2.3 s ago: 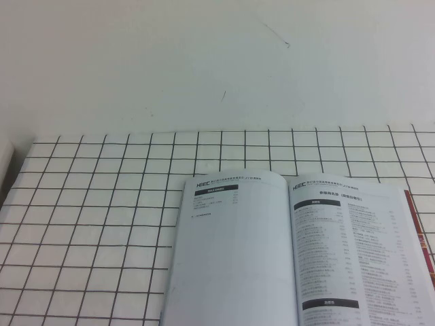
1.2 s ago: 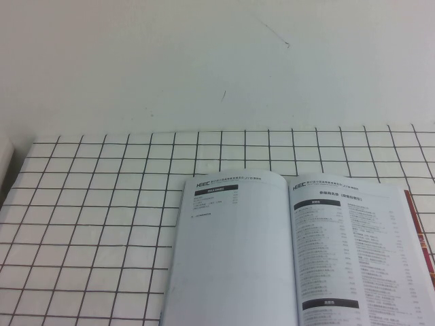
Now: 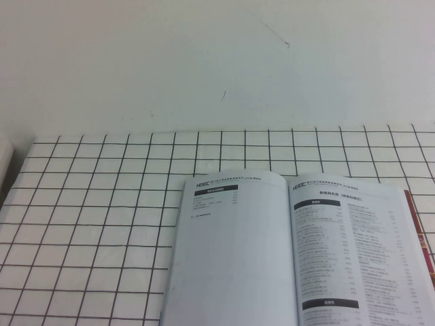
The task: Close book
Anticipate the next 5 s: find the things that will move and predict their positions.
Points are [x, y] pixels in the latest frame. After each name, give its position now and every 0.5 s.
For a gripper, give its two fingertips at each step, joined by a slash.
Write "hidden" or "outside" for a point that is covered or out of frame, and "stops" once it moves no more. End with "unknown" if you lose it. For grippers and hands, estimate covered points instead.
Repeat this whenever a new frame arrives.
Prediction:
white catalog book: [296, 253] [296, 253] [296, 253] [296, 253] [296, 253] [296, 253] [296, 253] [299, 250] [301, 246] [304, 242] [326, 243]
left gripper: outside outside outside outside outside outside [57, 249]/[58, 265] [94, 249]/[95, 264] [140, 250]/[141, 262] [187, 251]/[187, 260] [240, 222]/[239, 232]
right gripper: outside outside outside outside outside outside outside outside outside [313, 269]/[317, 278] [315, 257]/[319, 268]

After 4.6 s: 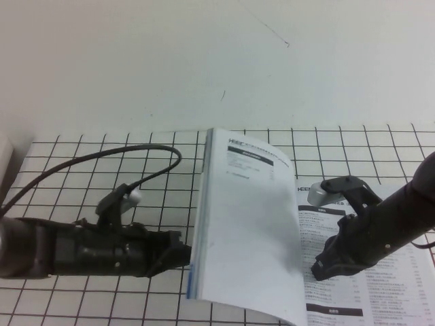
white catalog book: [304, 241] [331, 243] [354, 246] [361, 254] stops
left gripper: [196, 251]/[196, 260] [251, 214]/[250, 225] [266, 194]/[266, 206] [127, 242]/[126, 253] outside [36, 289]/[42, 299] [43, 312]/[50, 318] outside [31, 264]/[40, 270] [13, 278]/[24, 284] outside
right gripper: [313, 269]/[317, 278] [315, 254]/[319, 266] [317, 242]/[321, 255] outside outside outside outside outside outside outside outside

